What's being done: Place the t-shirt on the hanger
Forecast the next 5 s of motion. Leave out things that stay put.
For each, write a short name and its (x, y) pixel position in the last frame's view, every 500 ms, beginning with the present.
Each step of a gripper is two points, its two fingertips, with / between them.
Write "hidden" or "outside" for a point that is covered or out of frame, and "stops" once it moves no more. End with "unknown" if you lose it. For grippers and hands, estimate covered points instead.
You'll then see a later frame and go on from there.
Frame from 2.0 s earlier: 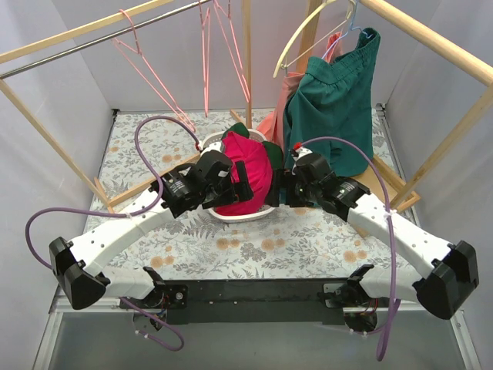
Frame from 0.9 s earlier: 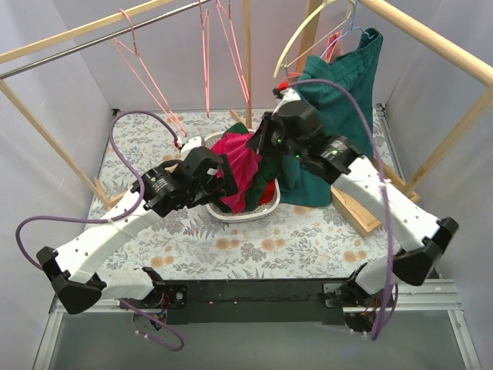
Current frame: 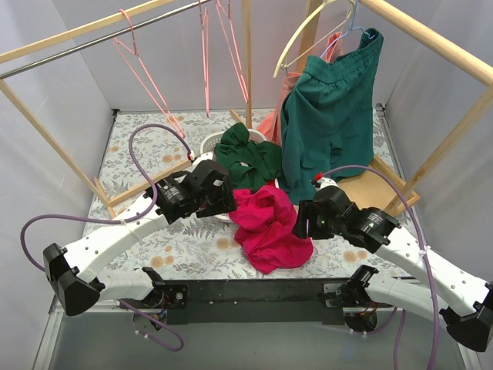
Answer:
magenta t-shirt: (270, 230) (270, 230) (270, 230) (273, 231) (279, 233) (278, 233) (272, 229) (255, 219) (252, 222) stops
robot's left gripper: (216, 210)/(235, 206) (228, 232)/(239, 230) (224, 240)/(236, 238) (239, 227)/(251, 226) (237, 229)/(255, 228) (252, 211)/(268, 213) (249, 215)/(250, 215) (186, 176)/(188, 175) (184, 191)/(185, 191) (195, 204)/(216, 200) (229, 244)/(242, 245)
robot's right gripper: (292, 231)/(307, 231) (259, 242)/(275, 237) (260, 242)/(260, 242) (325, 223)/(325, 223) (317, 243)/(335, 246) (287, 238)/(306, 238) (293, 237)/(293, 237) (313, 161)/(313, 161) (311, 178)/(311, 178) (299, 203)/(315, 204) (294, 234)/(302, 234)

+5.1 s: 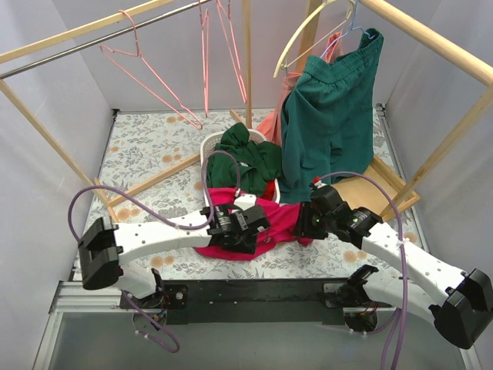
magenta t-shirt: (250, 224) (250, 224) (250, 224) (250, 224) (254, 222) (272, 212) (289, 191) (279, 237) stops
robot's left gripper: (236, 246)/(249, 248) (234, 261)/(243, 262) (236, 259)/(244, 259) (236, 254)/(251, 255) (236, 250)/(238, 250) (239, 190)/(241, 190) (237, 136)/(239, 137) (231, 234)/(232, 234) (231, 228)/(245, 230) (223, 114)/(241, 111) (150, 92)/(177, 82)
robot's right gripper: (292, 233)/(301, 234) (287, 228)/(297, 229) (289, 230)/(298, 231) (290, 231)/(298, 232) (295, 225)/(295, 225) (307, 178)/(307, 178) (355, 126)/(355, 126) (305, 219)/(305, 219) (298, 226)/(302, 226) (286, 218)/(299, 218) (279, 224)/(291, 223)

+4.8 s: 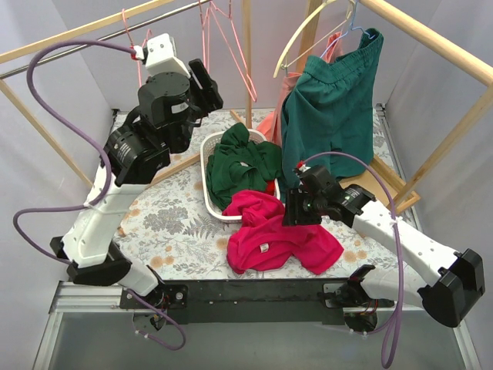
pink wire hanger: (144, 80) (144, 79) (144, 79) (144, 79) (145, 79) (144, 74) (145, 77) (148, 112) (150, 117) (231, 158) (229, 209)
robot's left gripper: (189, 90)/(212, 82) (106, 100)/(140, 85) (112, 99)/(145, 87) (124, 97)/(142, 90) (140, 97)/(149, 93) (148, 87)/(150, 86) (151, 91)/(153, 90) (151, 132)/(153, 131) (144, 149)/(146, 149) (231, 165)/(233, 166) (214, 227)/(215, 228)
robot's right gripper: (283, 223)/(296, 222) (273, 225)/(285, 223) (274, 230)/(285, 227) (275, 230)/(286, 228) (275, 231)/(286, 228) (275, 231)/(286, 228) (275, 231)/(286, 229) (277, 228)/(288, 225) (290, 215)/(302, 214) (301, 235)/(312, 235) (301, 248)/(311, 249)

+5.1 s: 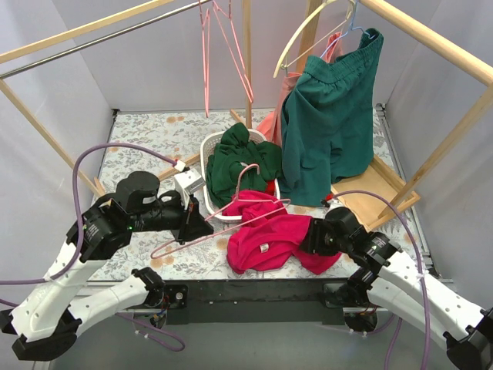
magenta t-shirt: (278, 236) (278, 236) (278, 236) (278, 236) (278, 236) (278, 233) (276, 224) (281, 231) (284, 231) (285, 233) (288, 235)
pink wire hanger: (227, 216) (241, 230) (241, 230) (240, 230) (241, 229) (248, 222) (258, 216) (274, 227) (286, 228) (285, 232) (282, 236)
robot's left gripper: (213, 229)/(214, 230) (228, 241)/(229, 242) (228, 240)/(229, 242) (228, 242)/(229, 243) (228, 239)/(229, 241) (237, 232)/(238, 234) (250, 226)/(250, 227) (266, 234)/(267, 235) (279, 234)/(279, 235) (278, 241)/(279, 243) (274, 241)/(275, 242)
robot's right gripper: (299, 247)/(310, 247) (302, 238)/(303, 238) (301, 229)/(301, 229) (302, 232)/(302, 232) (300, 227)/(300, 227) (290, 208)/(290, 208) (278, 193)/(278, 193) (292, 204)/(304, 203) (305, 204)/(319, 205) (308, 208)/(326, 211) (314, 206)/(332, 211)

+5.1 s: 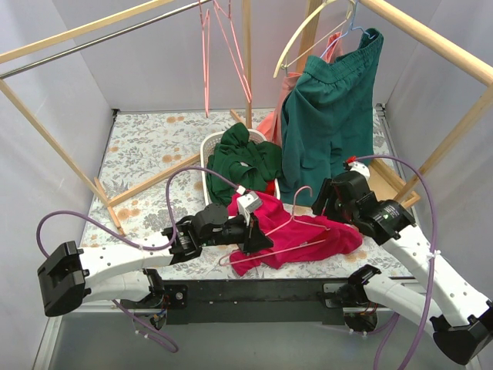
magenta t-shirt: (289, 235) (289, 235) (289, 235) (286, 232) (281, 226) (278, 214) (279, 225) (284, 230) (285, 230) (290, 227) (297, 224)
pink wire hanger: (281, 237) (283, 237) (286, 239) (284, 229) (281, 212) (281, 195) (285, 217) (294, 223) (301, 214) stops
robot's left gripper: (273, 243)/(274, 244) (273, 245)/(274, 246) (274, 246)/(275, 247) (275, 246)/(276, 247) (280, 224)/(281, 226) (283, 212)/(284, 213) (285, 231)/(286, 232) (294, 230)/(294, 231) (308, 213)/(309, 213) (307, 219)/(308, 219) (304, 221)/(305, 222)
robot's right gripper: (314, 206)/(332, 211) (324, 219)/(335, 222) (327, 237)/(341, 243) (333, 235)/(333, 235) (317, 173)/(317, 173) (289, 173)/(289, 173) (313, 198)/(313, 198) (312, 200)/(312, 200) (314, 212)/(314, 212) (307, 191)/(324, 193) (312, 173)/(326, 175)

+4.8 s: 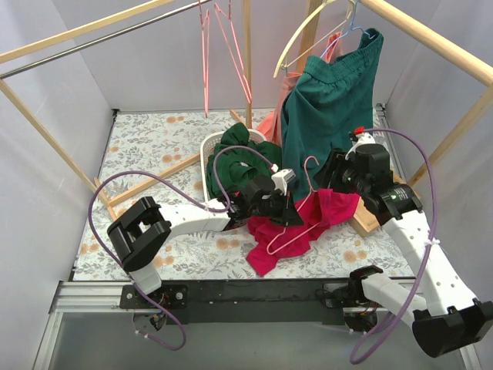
magenta t-shirt: (297, 224) (297, 224) (297, 226) (294, 227) (293, 227) (293, 227) (295, 225) (299, 219) (301, 215) (296, 209) (287, 214)
pink wire hanger: (303, 214) (306, 214) (309, 211) (312, 214) (314, 218) (315, 218) (316, 212) (316, 197) (315, 190) (312, 184) (299, 183)
robot's left gripper: (302, 223)/(304, 223) (307, 222)/(308, 223) (301, 217)/(314, 221) (269, 199)/(283, 198) (279, 238)/(291, 239) (283, 240)/(294, 242) (280, 236)/(282, 236) (256, 209)/(258, 209) (253, 202)/(254, 202) (250, 185)/(252, 186) (257, 181)/(261, 182)
robot's right gripper: (315, 176)/(330, 179) (308, 177)/(321, 178) (323, 178)/(323, 178) (325, 186)/(325, 186) (324, 190)/(324, 190) (324, 190)/(324, 190) (329, 186)/(329, 186) (340, 173)/(340, 173) (344, 166)/(344, 166) (333, 158)/(333, 158) (308, 157)/(308, 157)

